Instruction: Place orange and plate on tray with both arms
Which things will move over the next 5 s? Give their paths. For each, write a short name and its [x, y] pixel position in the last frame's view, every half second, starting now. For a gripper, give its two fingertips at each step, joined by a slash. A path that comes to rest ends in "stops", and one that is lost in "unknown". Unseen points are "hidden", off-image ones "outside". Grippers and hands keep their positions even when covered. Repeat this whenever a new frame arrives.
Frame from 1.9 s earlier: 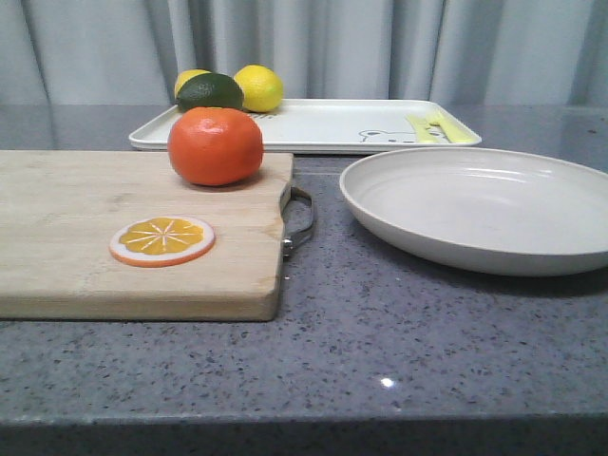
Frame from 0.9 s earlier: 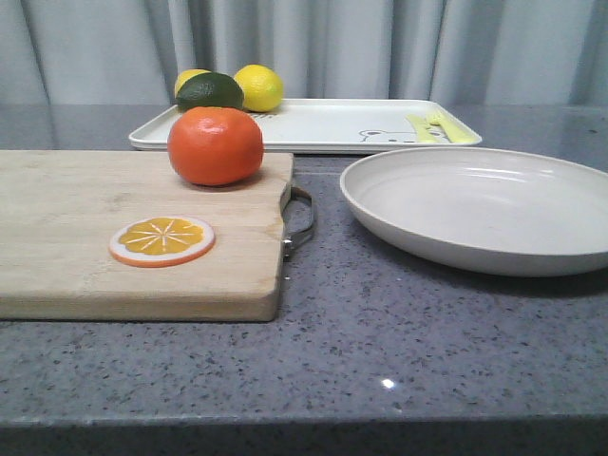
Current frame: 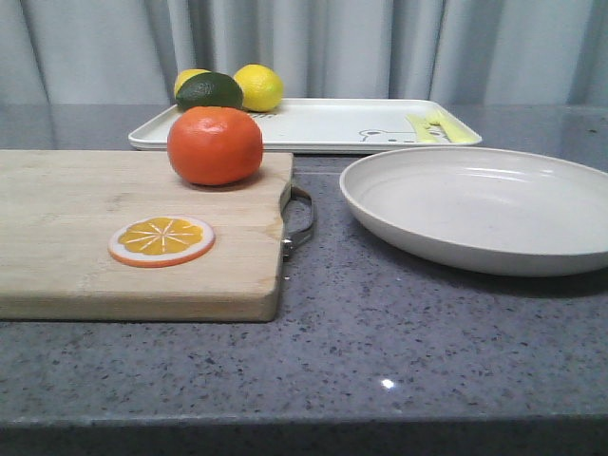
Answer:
whole orange: [216, 145] [216, 145] [216, 145] [216, 145] [216, 145] [216, 145] [216, 145] [218, 135] [338, 159] [458, 182] [463, 184]
robot's left gripper: outside outside outside outside [108, 7]/outside [185, 74]/[245, 54] [204, 120]/[261, 102] [211, 122]/[262, 106] [351, 64]/[414, 40] [441, 163]/[514, 149] [436, 163]/[527, 145]

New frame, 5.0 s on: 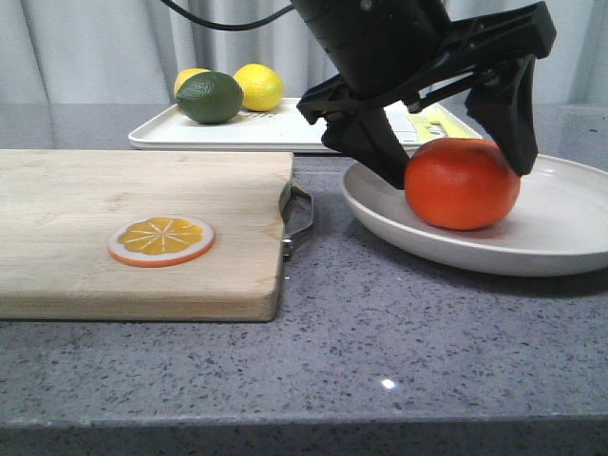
whole orange: [463, 184] [463, 184] [463, 184] [463, 184] [463, 184] [463, 184] [471, 181] [443, 138] [359, 57] [295, 61] [298, 91]
round white plate: [491, 210] [491, 210] [491, 210] [491, 210] [491, 210] [491, 210] [501, 208] [477, 157] [385, 81] [314, 81] [314, 106]
robot's left gripper: [436, 163]/[527, 145] [426, 99]/[520, 78] outside outside outside outside outside outside outside outside outside
robot's right gripper: outside outside outside outside outside outside outside [598, 120]/[604, 121] [484, 64]/[487, 65] [397, 74]/[400, 75] [394, 99]/[396, 100]

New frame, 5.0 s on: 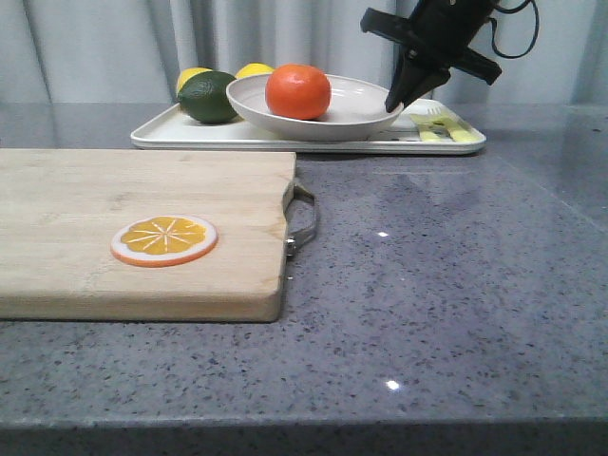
whole orange: [298, 91] [307, 93] [295, 105] stops
round white plate: [314, 106] [324, 105] [321, 117] stops
robot's right gripper: [394, 99]/[396, 100] [402, 96]/[404, 97] [397, 93]/[409, 98] [439, 23]/[439, 23] outside outside outside outside outside stops

